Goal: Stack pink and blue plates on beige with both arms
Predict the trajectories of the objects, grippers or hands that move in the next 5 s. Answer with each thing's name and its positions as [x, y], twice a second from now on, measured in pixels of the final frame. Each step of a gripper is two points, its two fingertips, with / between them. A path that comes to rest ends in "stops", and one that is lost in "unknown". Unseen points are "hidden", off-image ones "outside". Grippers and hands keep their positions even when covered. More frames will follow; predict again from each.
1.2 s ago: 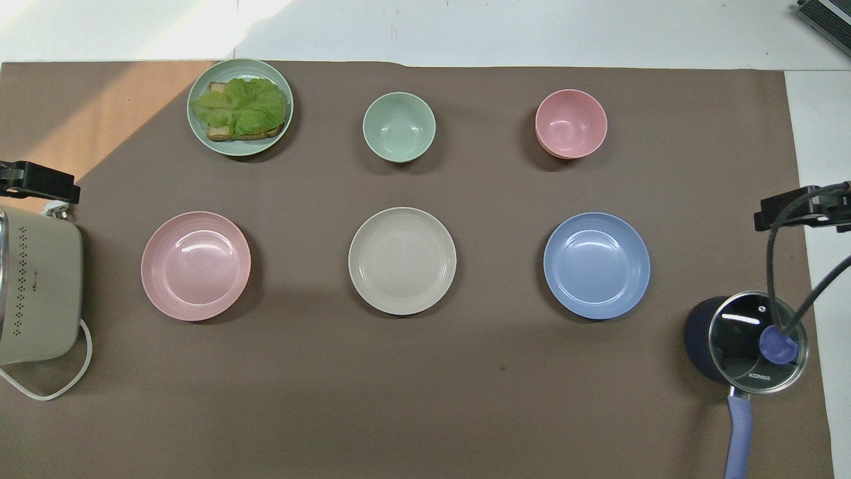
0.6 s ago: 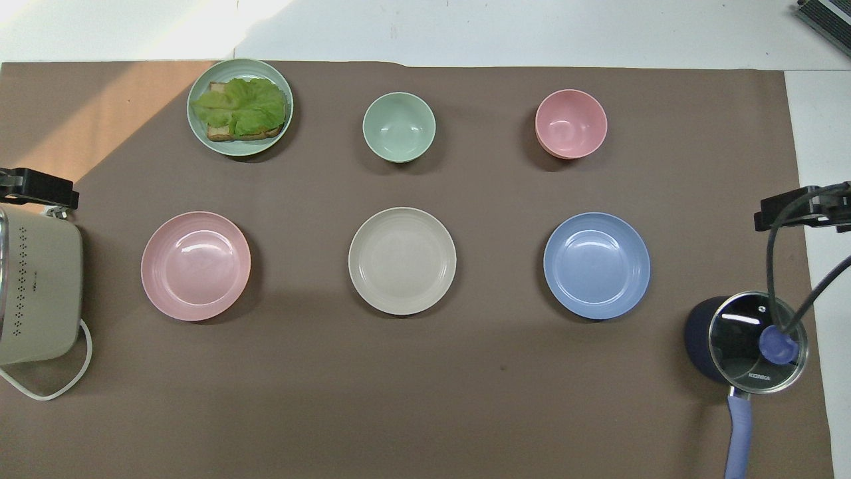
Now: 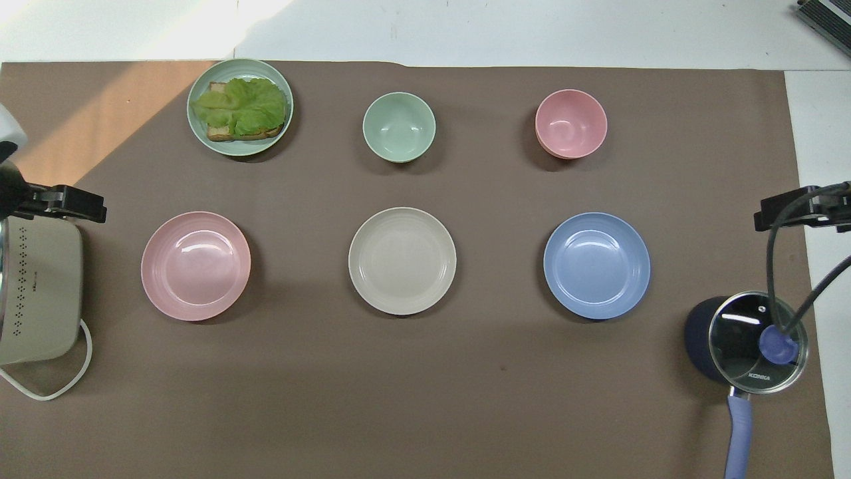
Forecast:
pink plate: [195, 266] [195, 266] [195, 266] [198, 268] [208, 269] [241, 253] [356, 244] [398, 258] stops
robot's left gripper: [91, 210]/[21, 207] [142, 237]/[87, 237] [160, 260]/[111, 262] [163, 272]/[128, 275] [146, 275]/[143, 276] [164, 259]/[162, 260] [303, 255]/[300, 256] [349, 259]/[335, 264] [307, 225]/[261, 242] [191, 181]/[133, 189] [116, 169]/[46, 176]
robot's right gripper: [840, 222]/[762, 221] [840, 222]/[762, 221] [840, 222]/[762, 221] [840, 222]/[762, 221] [838, 220]/[761, 219] [831, 215]/[755, 214] [829, 215]/[754, 214] [829, 215]/[754, 214] [829, 215]/[754, 214] [826, 215]/[751, 215] [759, 224]/[697, 223]

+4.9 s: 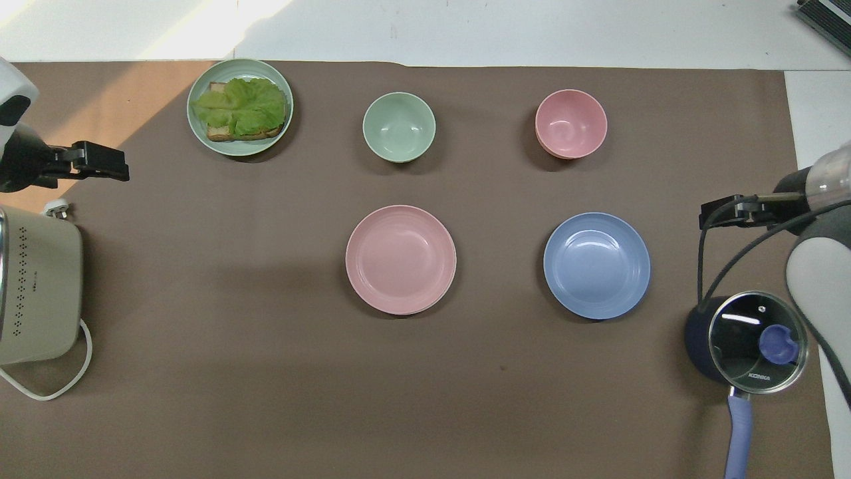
blue plate: [597, 265] [597, 265] [597, 265] [596, 261] [584, 248] [526, 243] [439, 252] [402, 259] stops
robot's right gripper: [769, 222]/[705, 221] [701, 249]/[651, 248] [674, 260]/[640, 258] [646, 259]/[641, 259] [649, 247]/[647, 247] [582, 242]/[580, 242] [486, 259]/[484, 258] [454, 262]/[452, 262] [463, 261]/[442, 259] [500, 250]/[453, 245] [668, 216]/[610, 206]

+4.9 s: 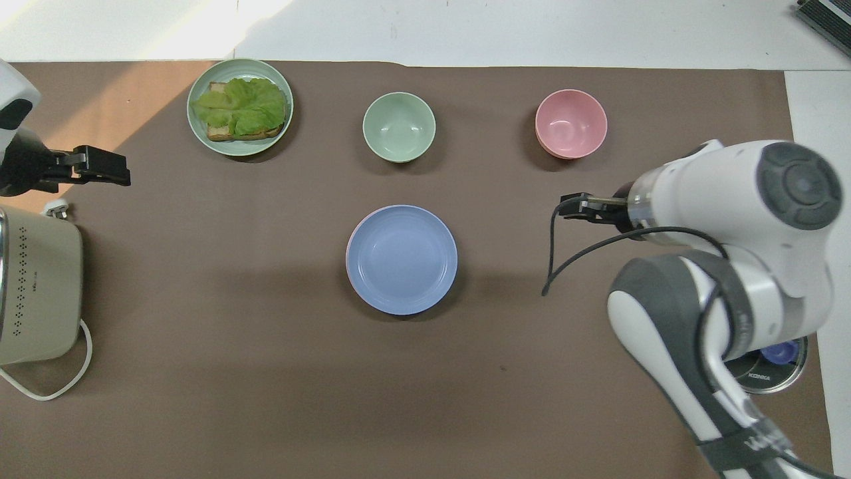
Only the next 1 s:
robot's right gripper: [624, 221]/[569, 212] [770, 217]/[702, 206] [820, 224]/[743, 213]

